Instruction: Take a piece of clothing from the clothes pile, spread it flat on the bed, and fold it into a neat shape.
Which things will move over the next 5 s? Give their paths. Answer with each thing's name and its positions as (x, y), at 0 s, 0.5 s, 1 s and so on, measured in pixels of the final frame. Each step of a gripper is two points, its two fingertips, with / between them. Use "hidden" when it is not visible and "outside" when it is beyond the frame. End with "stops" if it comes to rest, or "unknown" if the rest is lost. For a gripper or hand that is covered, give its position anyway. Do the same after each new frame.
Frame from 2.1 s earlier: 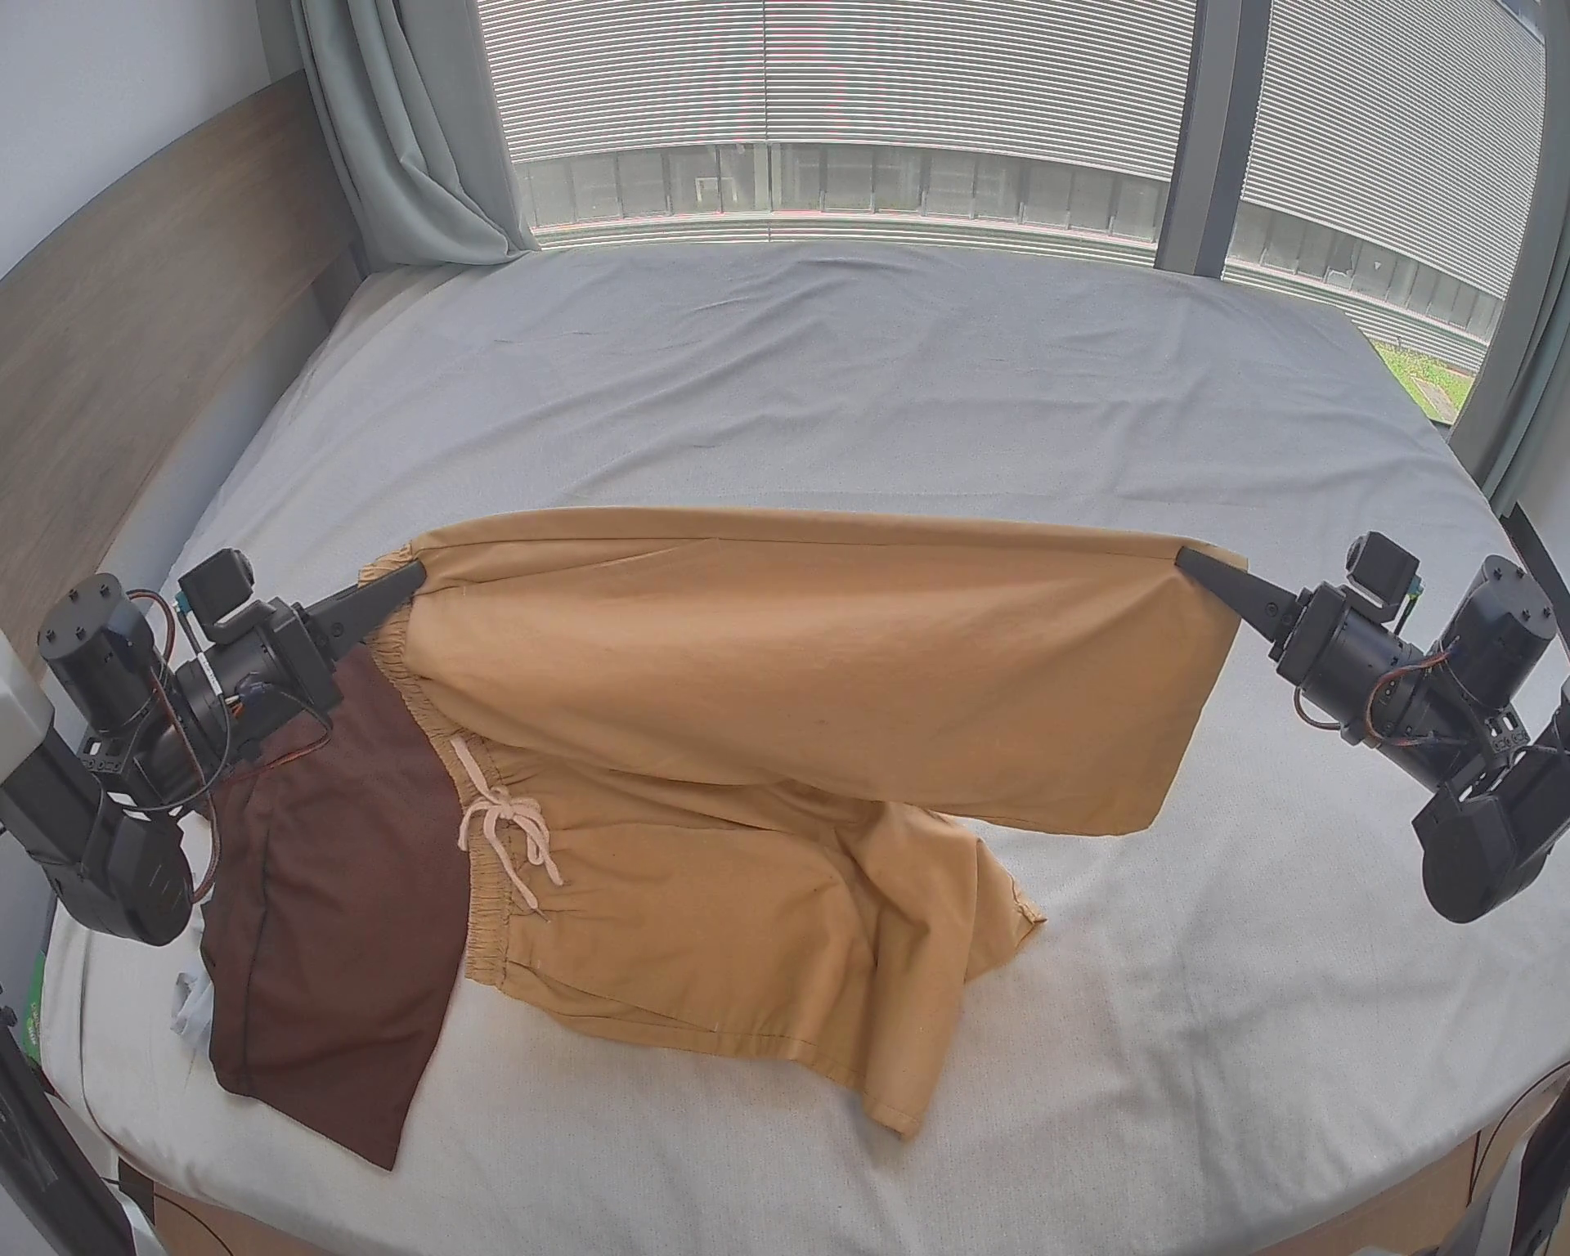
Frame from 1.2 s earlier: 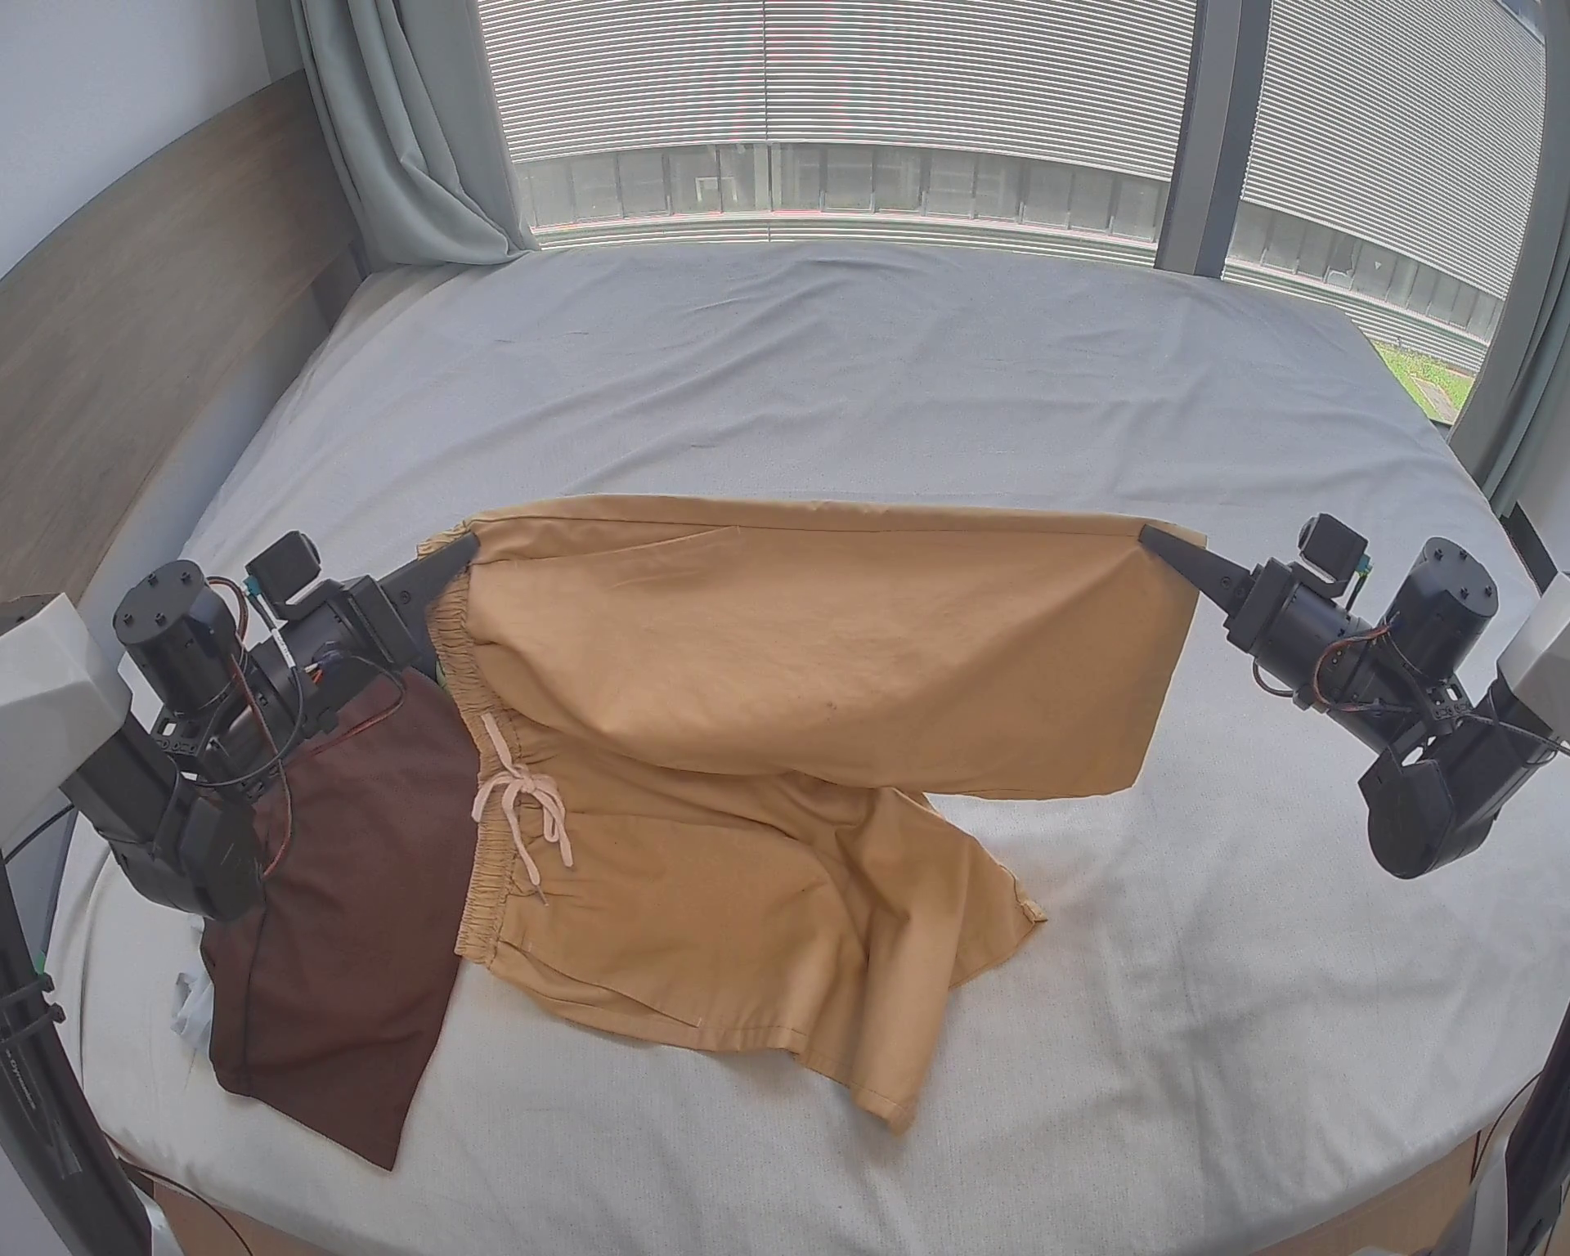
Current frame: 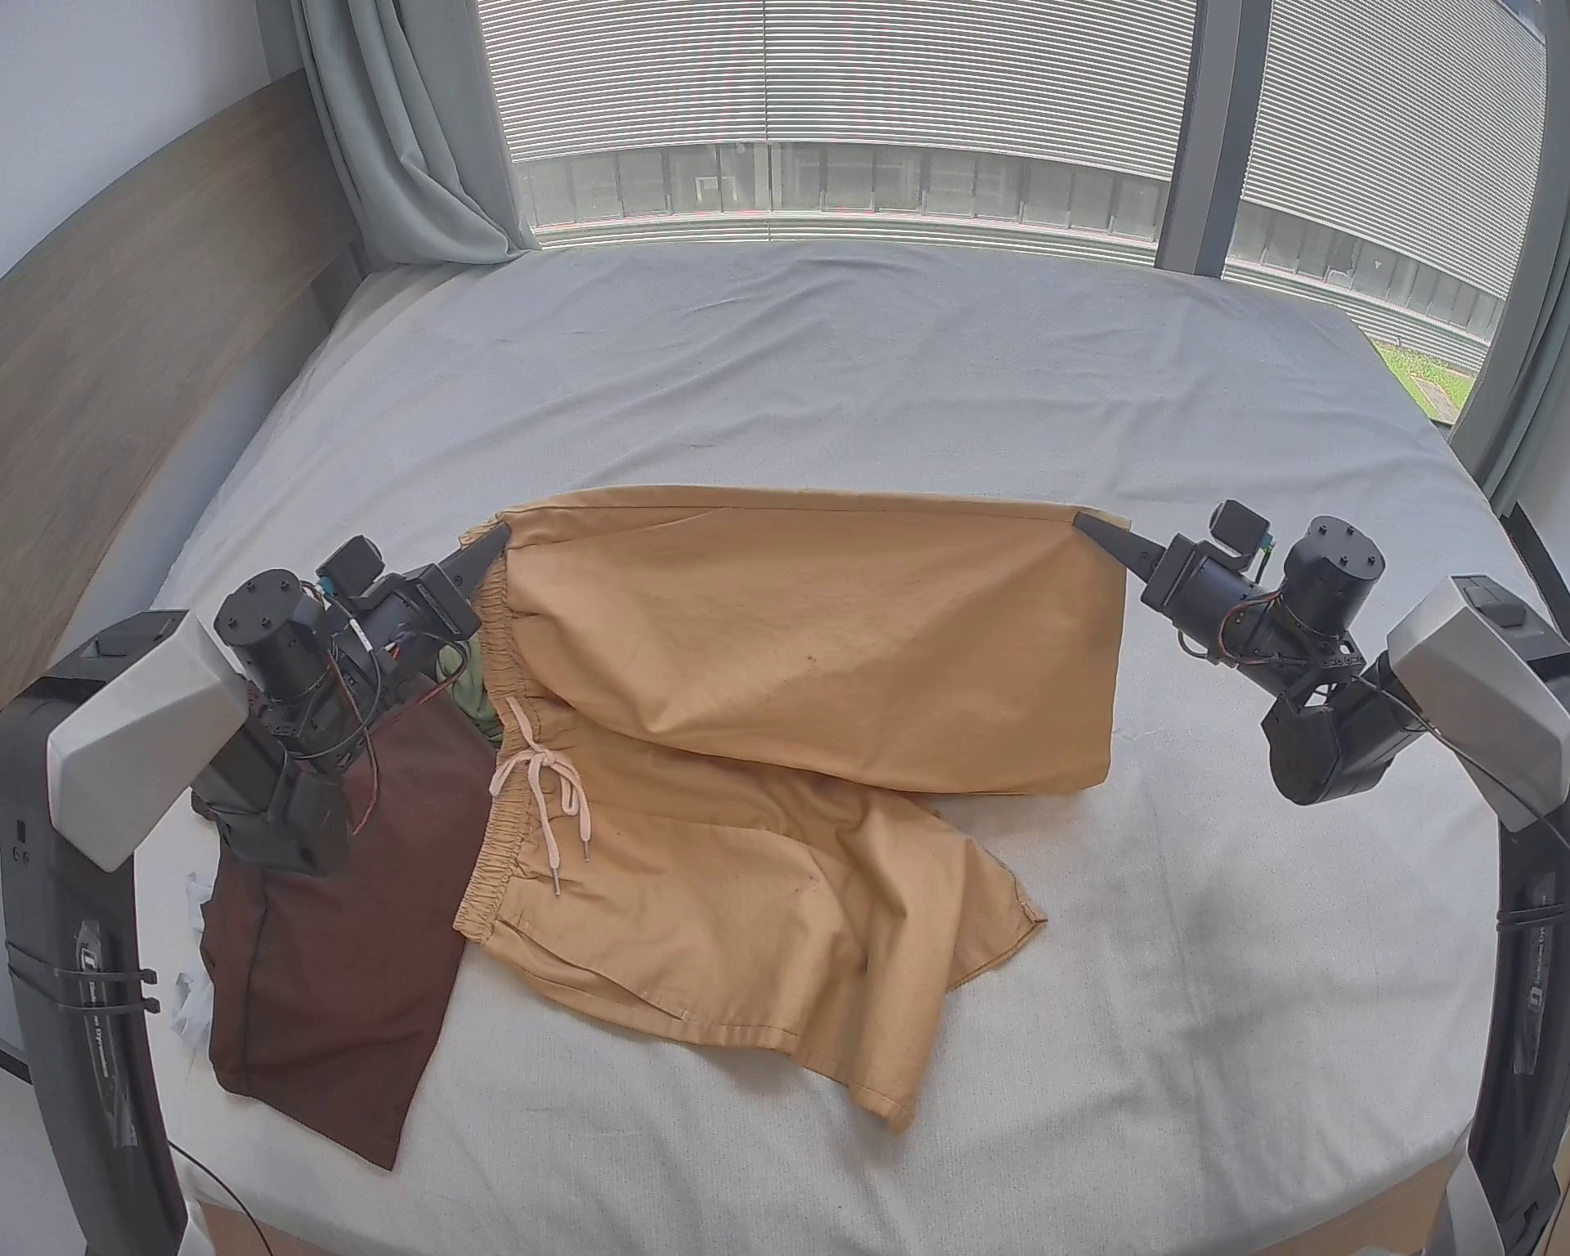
tan drawstring shorts: (768, 751) (768, 751) (761, 787) (757, 804) stops
robot's left gripper: (501, 535)/(504, 534) (516, 539)/(519, 538) (515, 548)/(532, 534) (512, 620)/(554, 582) (469, 679)/(503, 640) (435, 706)/(471, 689) (436, 743)/(481, 773) (442, 763)/(485, 795) stops
robot's right gripper: (1081, 517)/(1082, 517) (1062, 506)/(1063, 507) (1042, 498)/(1069, 515) (1040, 555)/(1076, 579) (1046, 642)/(1082, 660) (1050, 751)/(1091, 757) (1051, 786)/(1093, 792) (1035, 855)/(1080, 862) (1030, 892)/(1078, 901) (1021, 911)/(1072, 922) (1010, 918)/(1062, 930)

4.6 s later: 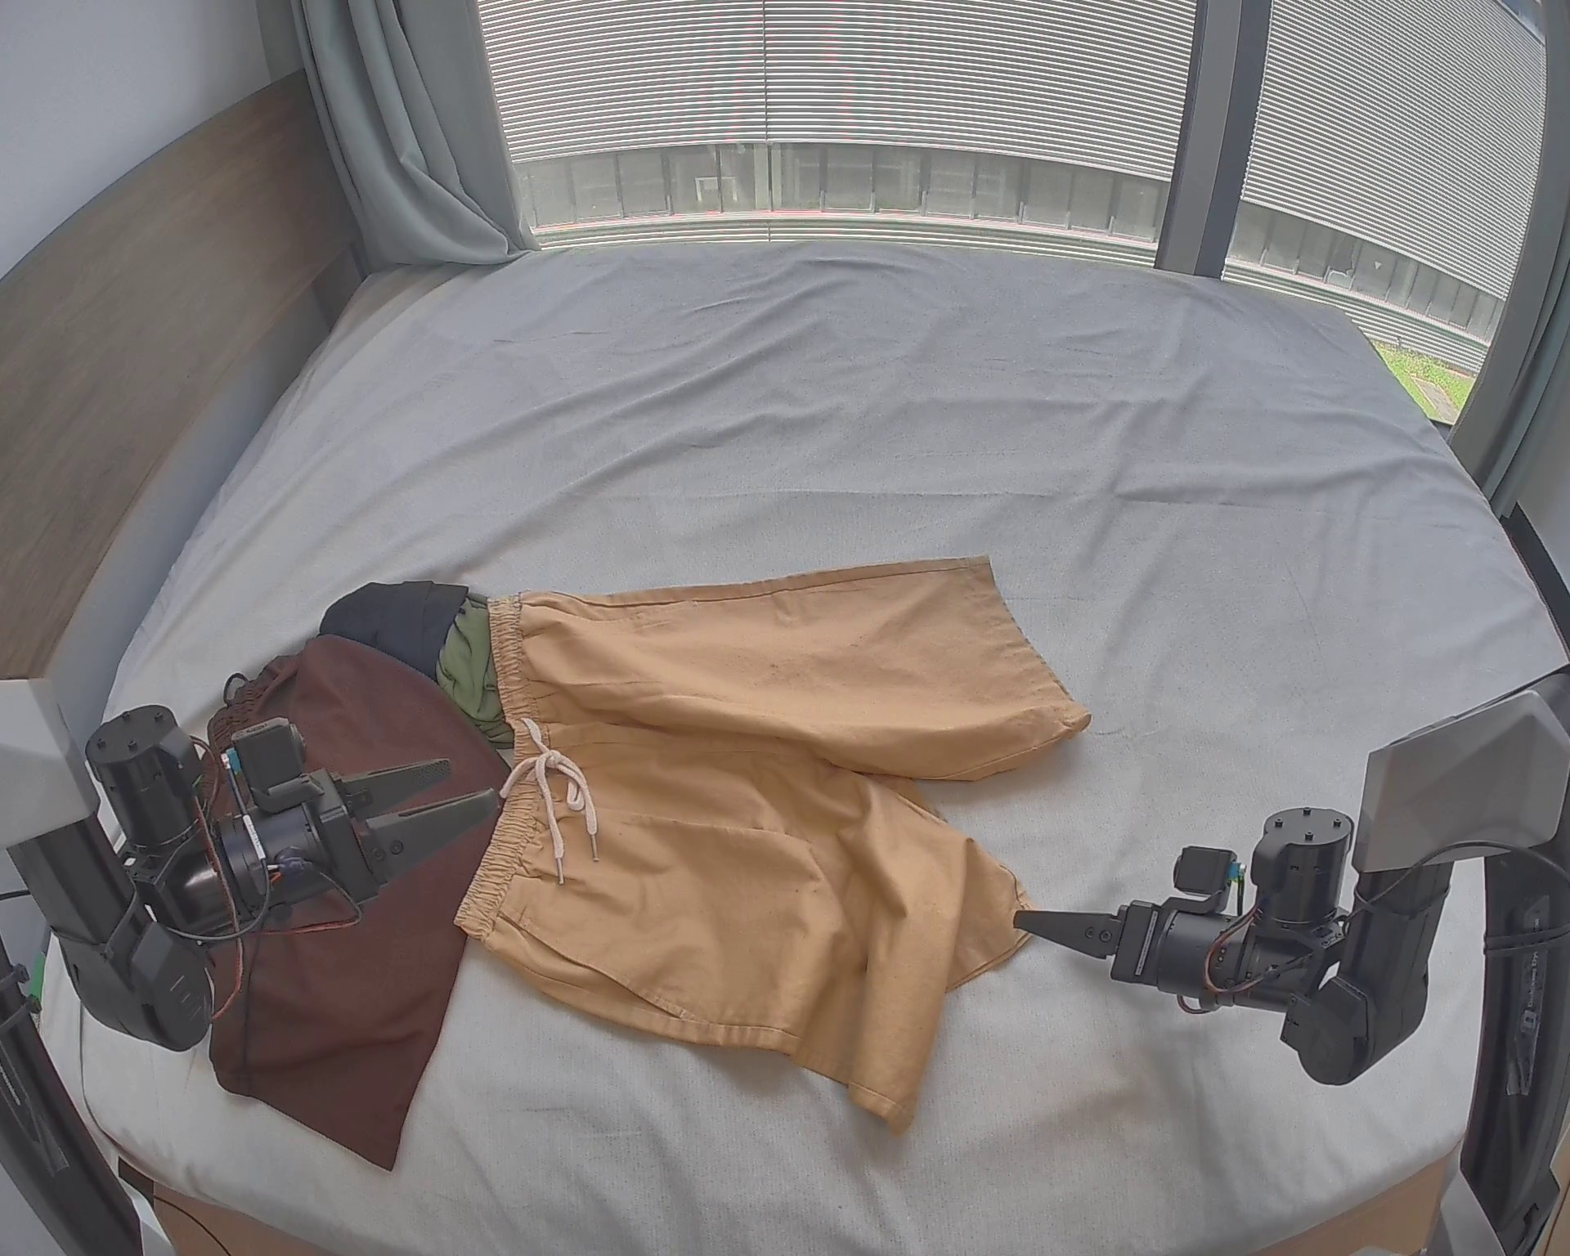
robot's right gripper: (1019, 913)/(1071, 925) (1007, 917)/(1059, 930) (988, 910)/(1035, 930) (1021, 903)/(1023, 904) (1063, 825)/(1065, 826) (1075, 775)/(1077, 776) (1079, 758)/(1081, 759) (1074, 755)/(1091, 765) (1050, 837)/(1103, 842) (1047, 924)/(1098, 917) (1038, 986)/(1087, 971)

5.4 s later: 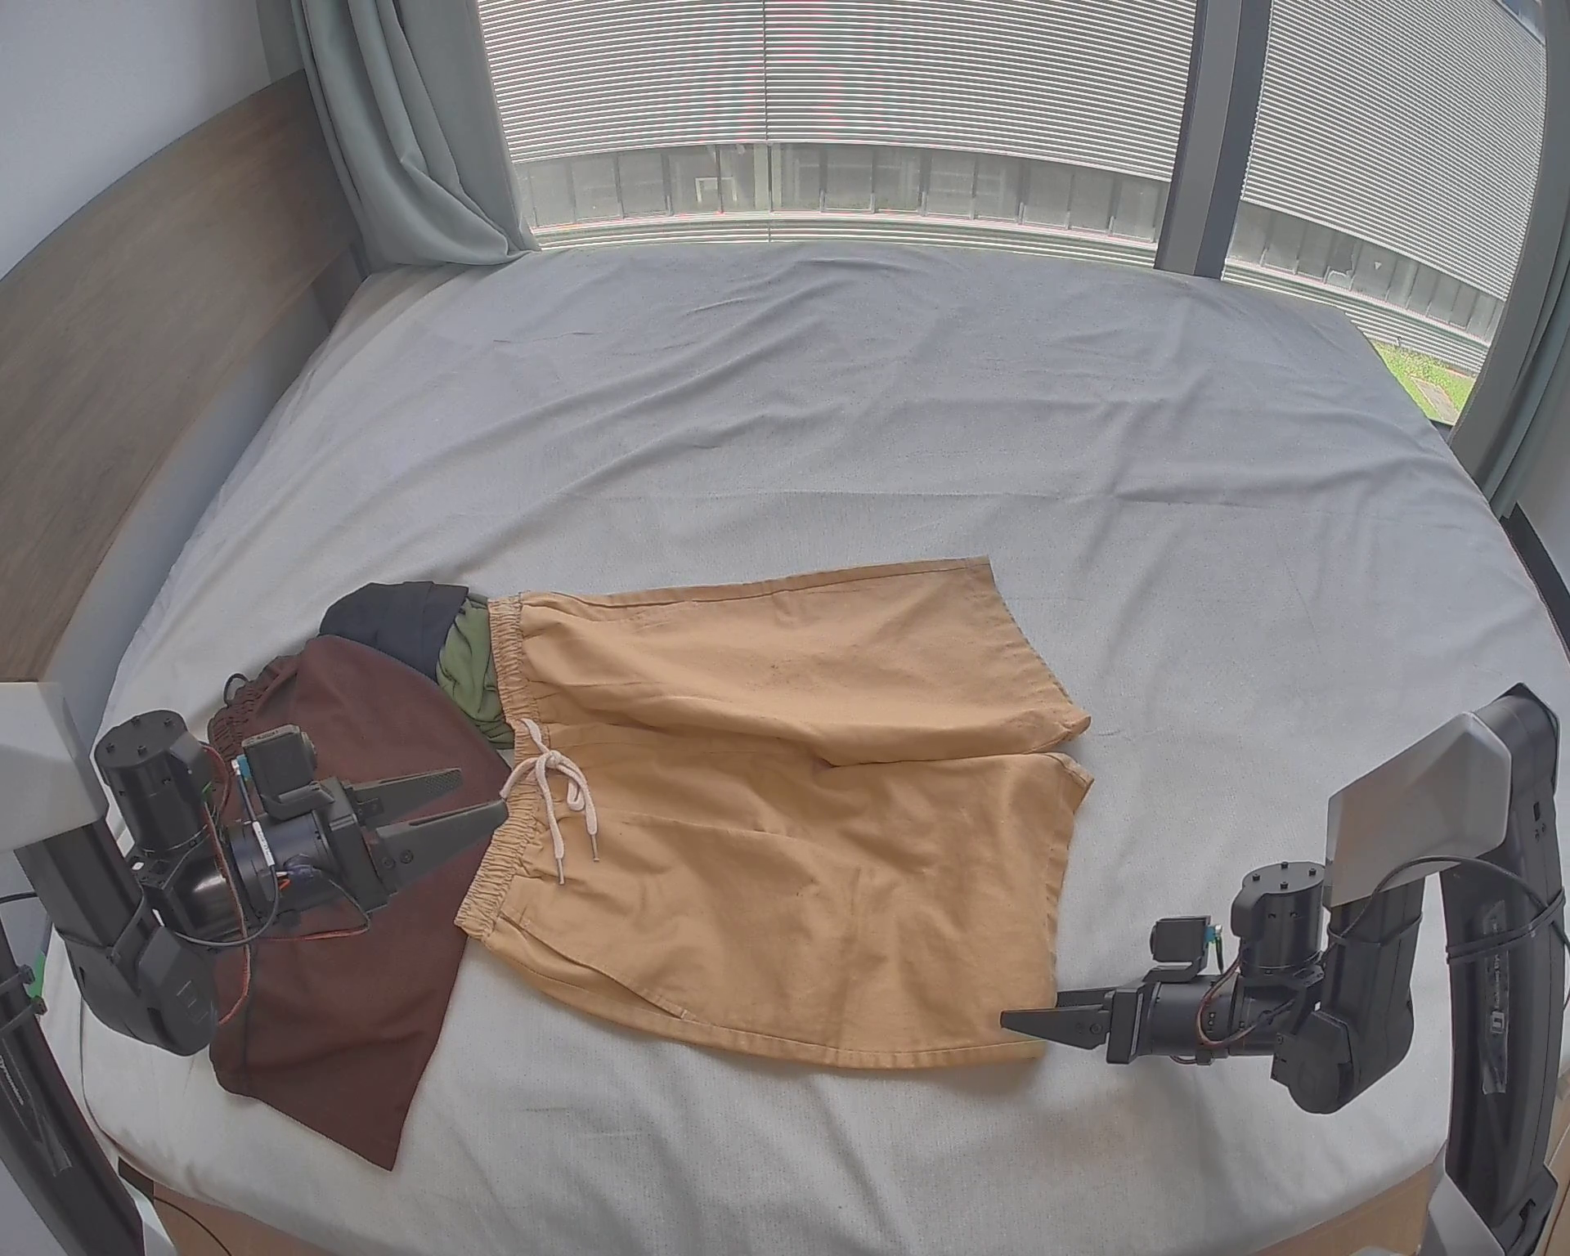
robot's left gripper: (459, 778)/(501, 812) (458, 777)/(500, 810) (457, 775)/(499, 809) (457, 775)/(499, 809) (457, 776)/(499, 809) (456, 775)/(498, 808) (455, 774)/(498, 807) (456, 773)/(498, 806) (459, 784)/(501, 816) (451, 798)/(496, 832) (446, 821)/(491, 846)
robot's right gripper: (1004, 1017)/(1053, 999) (988, 1033)/(1036, 1016) (1005, 1014)/(1051, 996) (1042, 979)/(1088, 962) (1033, 1015)/(1081, 997) (1023, 1054)/(1068, 1036) (1021, 1050)/(1062, 1032) (1038, 1025)/(1066, 1012) (1058, 1009)/(1060, 1008) stops

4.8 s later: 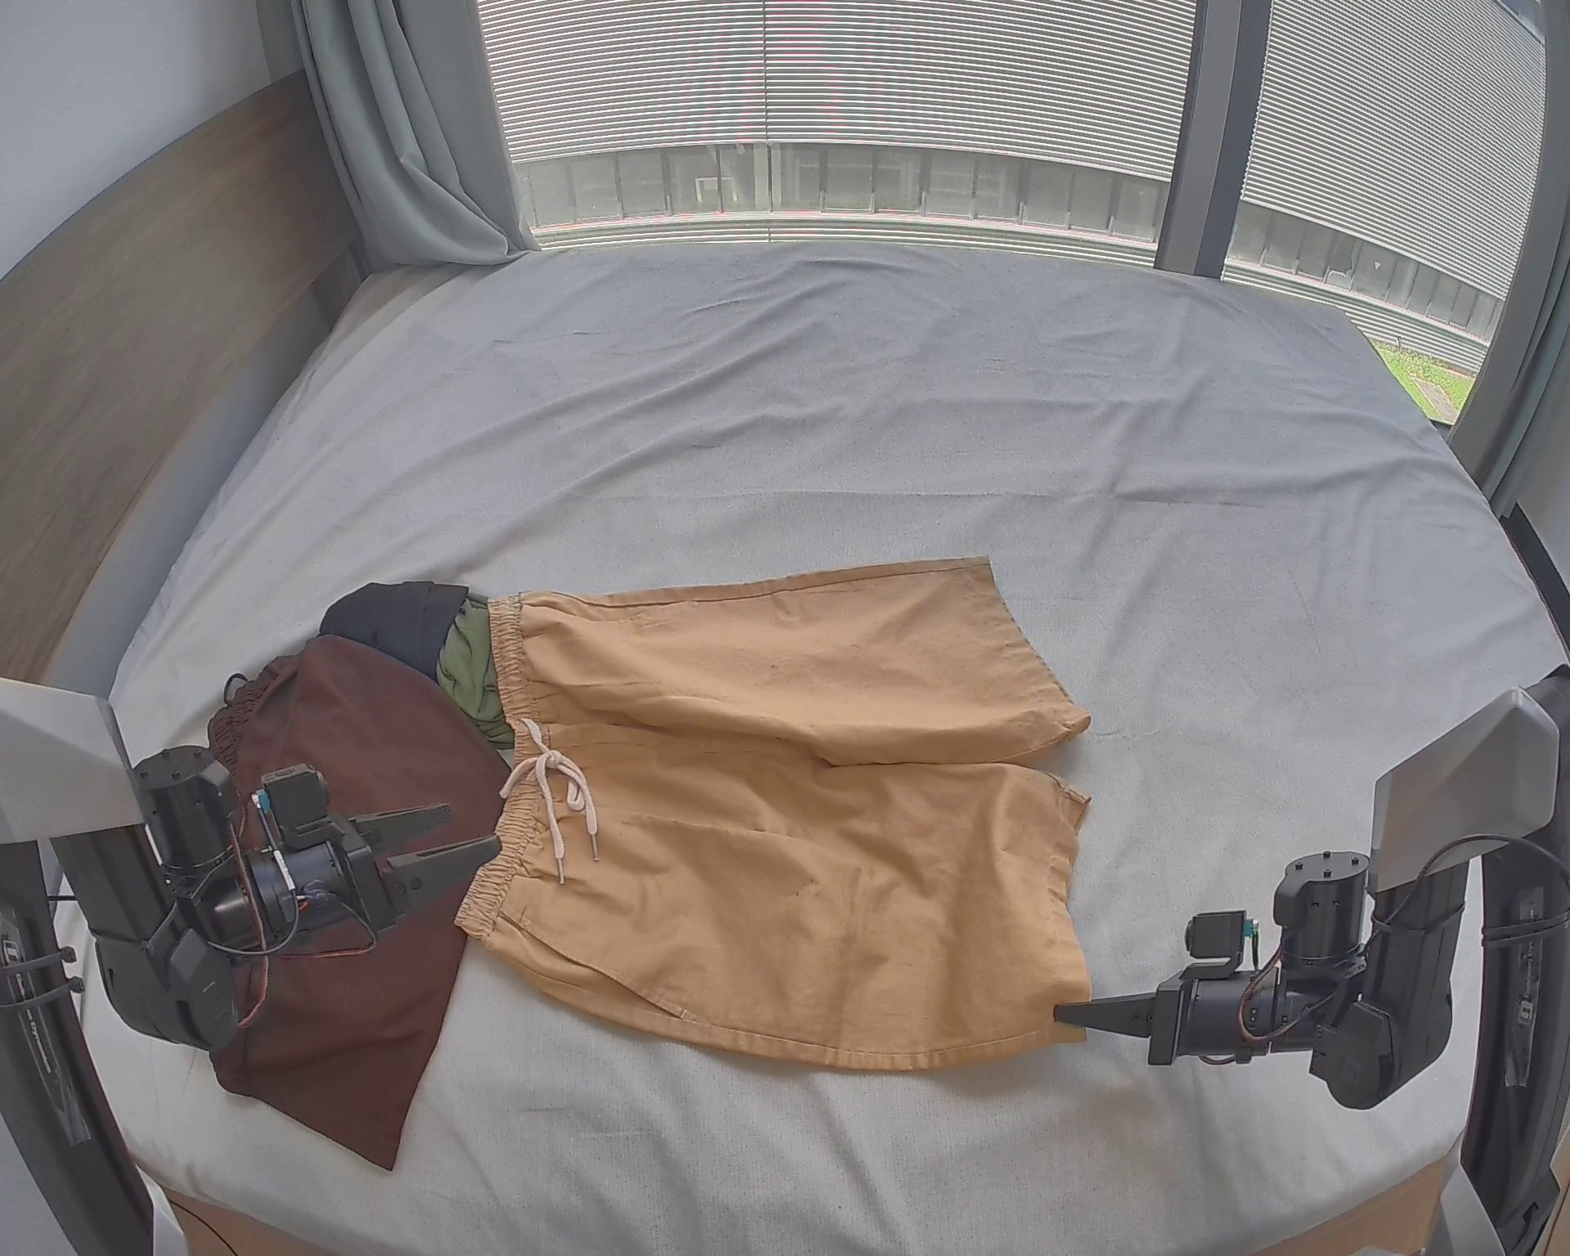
tan drawstring shorts: (790, 814) (790, 814) (790, 814) (790, 814) (790, 814) (790, 814) (790, 814) (792, 817) (793, 827) (794, 836) (795, 846)
robot's left gripper: (448, 812)/(495, 844) (438, 832)/(481, 850) (438, 852)/(479, 859) (448, 888)/(488, 890) (466, 919)/(506, 919) (475, 920)/(514, 914) (495, 919)/(498, 919) (494, 936)/(496, 936) (490, 972)/(493, 973) (491, 986)/(493, 987) (488, 1001)/(491, 1002)
robot's right gripper: (1057, 1009)/(1059, 1008) (1057, 1009)/(1059, 1008) (1057, 1008)/(1059, 1007) (1057, 1008)/(1059, 1007) (1057, 1007)/(1059, 1006) (1057, 1007)/(1059, 1006) (1059, 1007)/(1061, 1006) (1069, 1005)/(1071, 1004) (1092, 1005)/(1094, 1005) (1091, 1018)/(1093, 1017) (1096, 1032)/(1097, 1031)

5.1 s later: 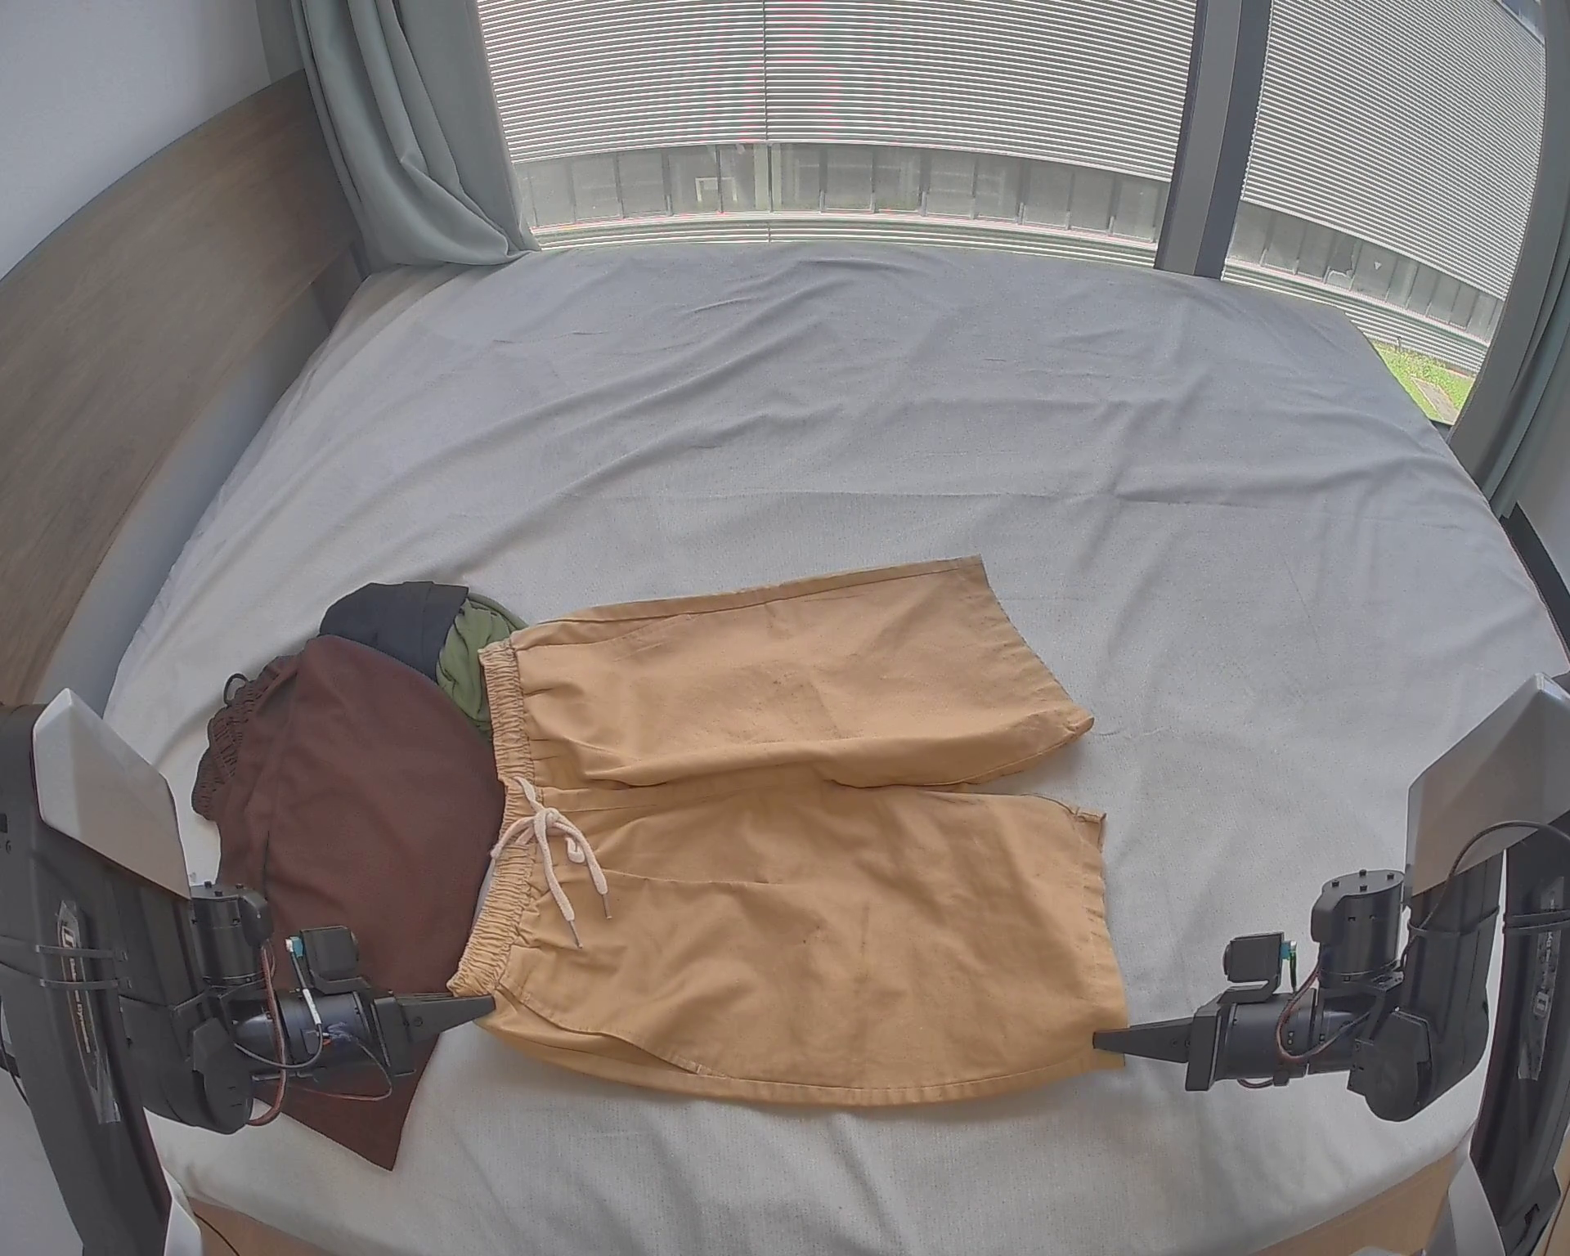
tan drawstring shorts: (795, 846) (792, 854) (790, 868) (788, 875) (788, 876) (778, 832) (773, 809) (771, 797) (770, 786) (769, 774) (768, 763)
robot's left gripper: (488, 1005)/(491, 1006) (490, 1019)/(493, 1020) (484, 1038)/(487, 1040) (486, 1061)/(488, 1064) (483, 1033)/(485, 1035) (477, 942)/(478, 942) (470, 894)/(472, 894) (463, 876)/(465, 876) (458, 860)/(458, 860) (456, 855)/(457, 855) (437, 831)/(437, 830)
robot's right gripper: (1097, 1036)/(1098, 1035) (1099, 1047)/(1101, 1046) (1106, 1073)/(1108, 1072) (1107, 1079)/(1109, 1077) (1108, 1055)/(1110, 1053) (1112, 936)/(1113, 935) (1118, 889)/(1119, 889) (1125, 867)/(1126, 867) (1130, 847)/(1131, 847) (1134, 831)/(1135, 831) (1121, 754)/(1122, 754)

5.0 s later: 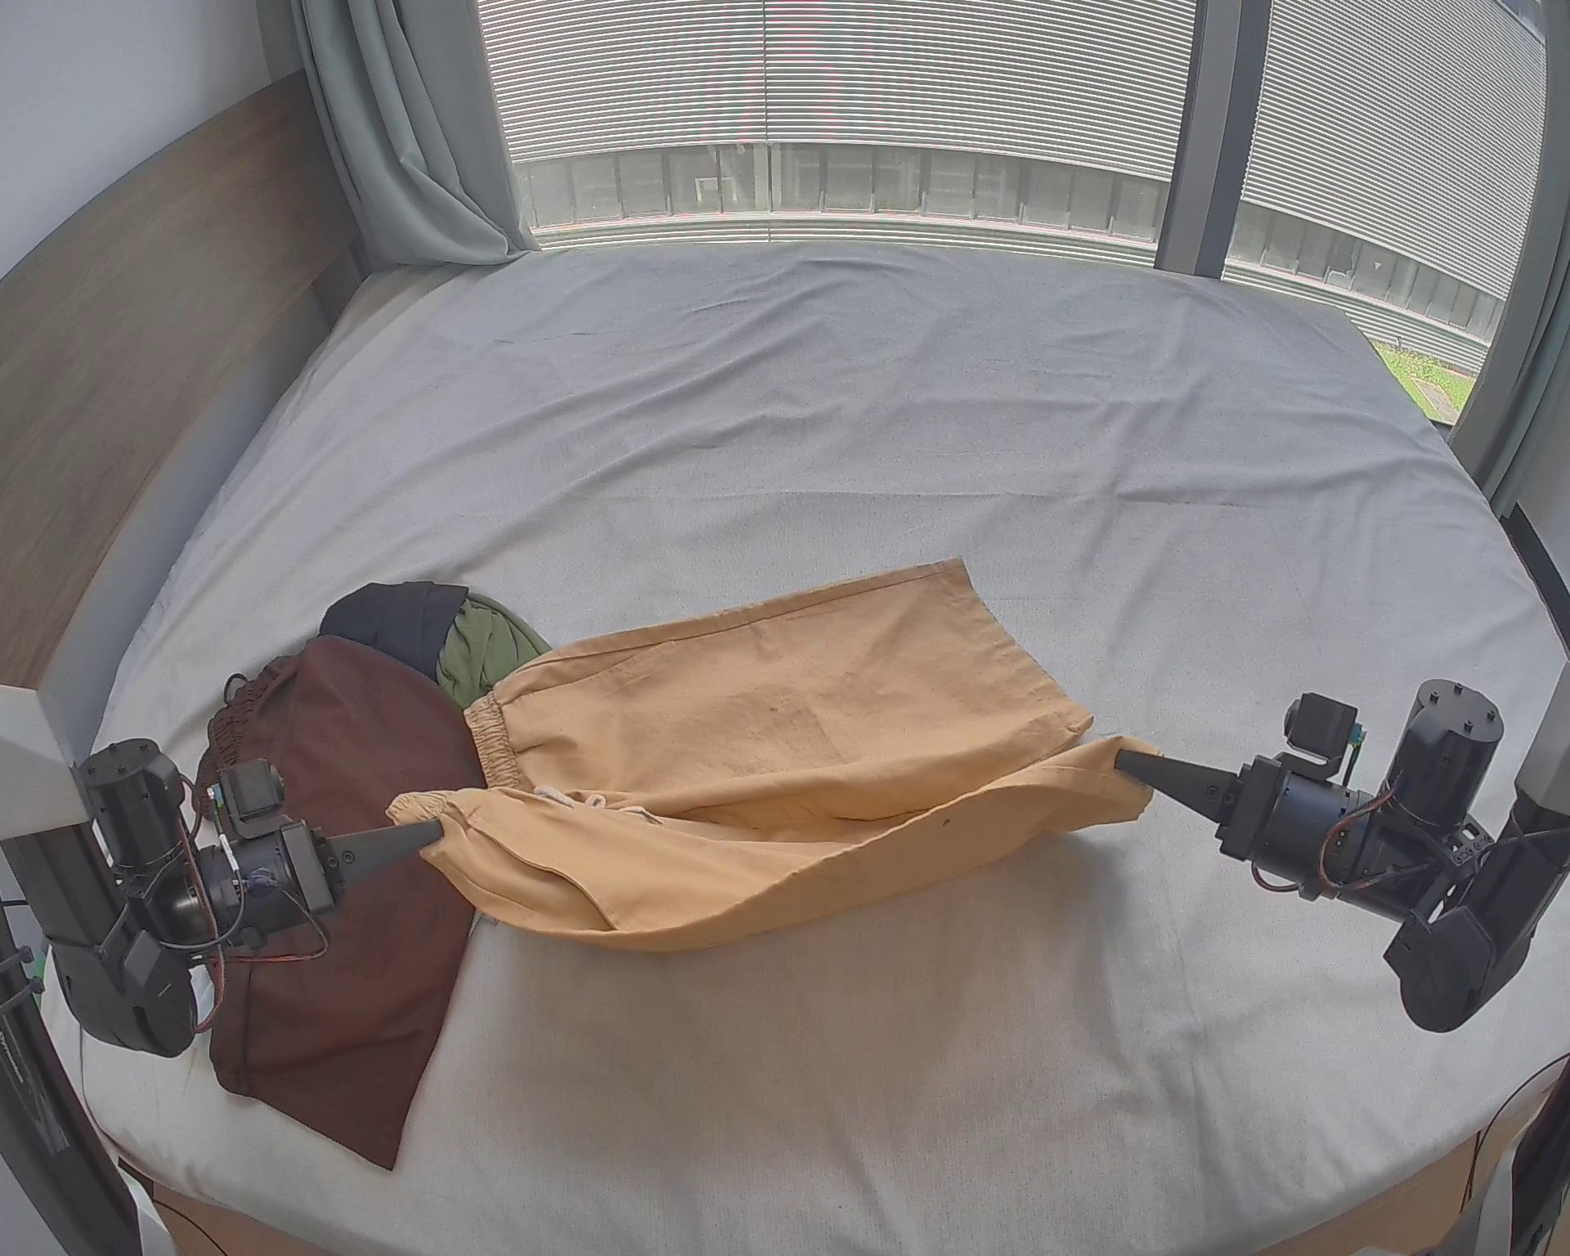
tan drawstring shorts: (768, 763) (782, 745) (795, 730) (802, 721) (804, 717) (806, 714) (806, 711) (797, 713) (788, 717) (781, 720) (773, 724)
robot's left gripper: (437, 831)/(437, 830) (431, 812)/(433, 811) (430, 802)/(432, 802) (428, 791)/(429, 790) (423, 765)/(424, 762) (440, 747)/(442, 744) (458, 747)/(460, 745) (468, 746)/(475, 736) (452, 755)/(485, 706) (453, 749)/(487, 701) (451, 737)/(490, 696)
robot's right gripper: (1121, 754)/(1122, 754) (1122, 690)/(1123, 691) (1107, 634)/(1109, 635) (1092, 596)/(1093, 597) (1085, 557)/(1086, 558) (1072, 534)/(1073, 535) (1046, 521)/(1047, 522) (1033, 529)/(1035, 533) (1014, 524)/(1042, 558) (1021, 615)/(1050, 651) (1049, 663)/(1083, 708)

